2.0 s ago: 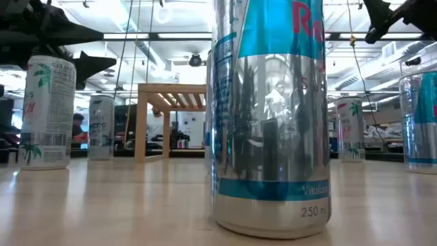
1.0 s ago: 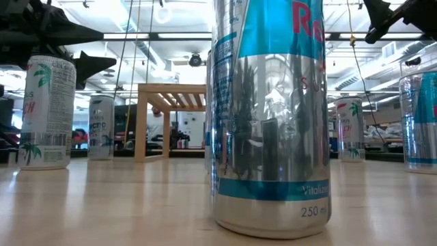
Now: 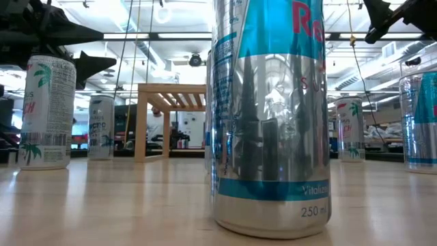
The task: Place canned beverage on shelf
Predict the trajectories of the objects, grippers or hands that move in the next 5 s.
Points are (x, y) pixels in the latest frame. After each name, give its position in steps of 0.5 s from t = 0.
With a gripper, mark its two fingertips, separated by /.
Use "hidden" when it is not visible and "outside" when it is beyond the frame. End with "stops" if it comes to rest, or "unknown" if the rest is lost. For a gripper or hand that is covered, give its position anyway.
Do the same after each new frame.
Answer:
robot's left gripper: (116, 63)/(104, 39) (116, 63)/(104, 39) (116, 62)/(104, 37) (116, 62)/(104, 39) (111, 37)/(105, 18) (113, 54)/(124, 51) (110, 78)/(124, 79) (101, 87)/(117, 86) (101, 100)/(118, 100) (94, 105)/(112, 104) (97, 105)/(110, 104)

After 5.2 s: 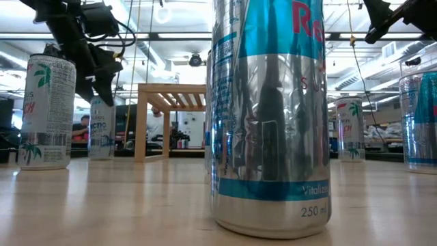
white and blue Celsius can: (102, 127) (111, 109) (124, 82) (138, 75) (157, 70) (172, 66) (177, 66) (178, 70) stops
robot's left gripper: (98, 104)/(111, 104) (105, 87)/(118, 84) (116, 63)/(129, 59) (131, 50)/(143, 46) (152, 41)/(164, 37) (168, 50)/(179, 47) (171, 52)/(183, 49) (171, 55)/(183, 53) (170, 57)/(184, 54) (173, 55)/(187, 52) (171, 45)/(184, 41)

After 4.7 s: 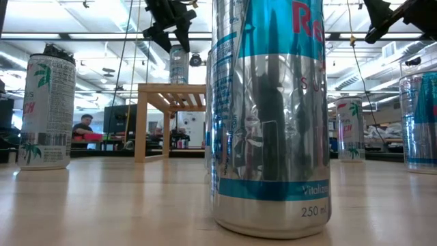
robot's left gripper: (173, 54)/(187, 50) (168, 38)/(181, 33) (171, 17)/(180, 9) (168, 12)/outside (165, 3)/outside (165, 0)/outside (165, 0)/outside (166, 1)/outside (158, 19)/(162, 6) (127, 37)/(131, 27) (108, 28)/(116, 17)

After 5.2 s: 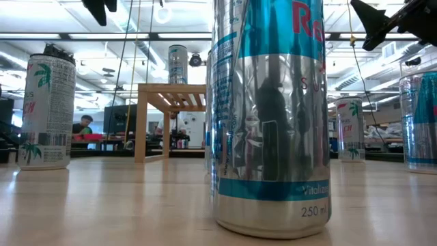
robot's left gripper: (104, 26)/(113, 14) (84, 45)/(94, 41) (81, 45)/(92, 40) (49, 33)/(61, 23) (52, 34)/(67, 26) (80, 46)/(92, 40) (31, 56)/(48, 50) (17, 54)/(33, 41) (20, 54)/(40, 41) (41, 71)/(59, 63) (48, 82)/(62, 79)

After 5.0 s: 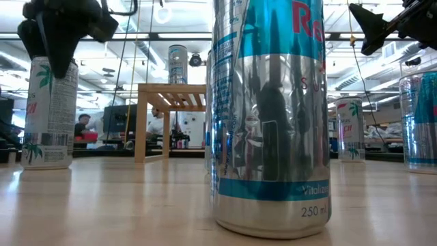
white Celsius can with pink lettering and green palms: (51, 113) (52, 113) (83, 91) (135, 39) (152, 39) (166, 42) (174, 42) (183, 39) (191, 36) (197, 37) (200, 38)
robot's left gripper: (48, 82)/(62, 79) (51, 87)/(62, 85) (73, 75)/(85, 69) (120, 26)/(135, 7) (140, 25)/(154, 9) (150, 34)/(163, 18) (155, 36)/(168, 21) (167, 31)/(183, 15) (173, 28)/(188, 11) (179, 34)/(195, 17) (181, 34)/(197, 16)
robot's right gripper: outside/(348, 9) outside/(348, 8) outside/(348, 9) outside/(345, 13) outside/(339, 7) outside outside/(250, 14) (210, 23)/(217, 32) (196, 26)/(204, 32) (197, 32)/(205, 38) (198, 33)/(205, 39)

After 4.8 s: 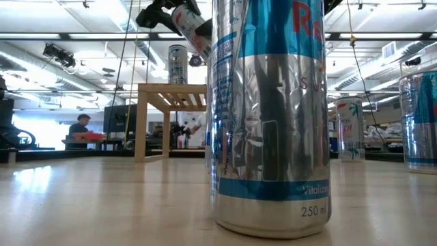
white Celsius can with pink lettering and green palms: (199, 38) (200, 38) (202, 38) (202, 38) (202, 38) (202, 38) (204, 41) (209, 49) (214, 56) (213, 57) (209, 54)
robot's left gripper: (181, 34)/(197, 16) (181, 34)/(197, 15) (183, 33)/(199, 14) (184, 33)/(200, 14) (183, 34)/(199, 15) (183, 34)/(199, 16) (183, 36)/(199, 18) (184, 39)/(204, 14) (192, 36)/(208, 11) (177, 17)/outside (171, 1)/outside
robot's right gripper: (198, 33)/(205, 40) (199, 34)/(205, 39) (199, 34)/(205, 39) (199, 34)/(205, 39) (199, 34)/(205, 39) (199, 33)/(205, 39) (199, 34)/(205, 39) (200, 38)/(207, 44) (208, 45)/(217, 50) (209, 41)/(218, 47) (201, 38)/(207, 46)

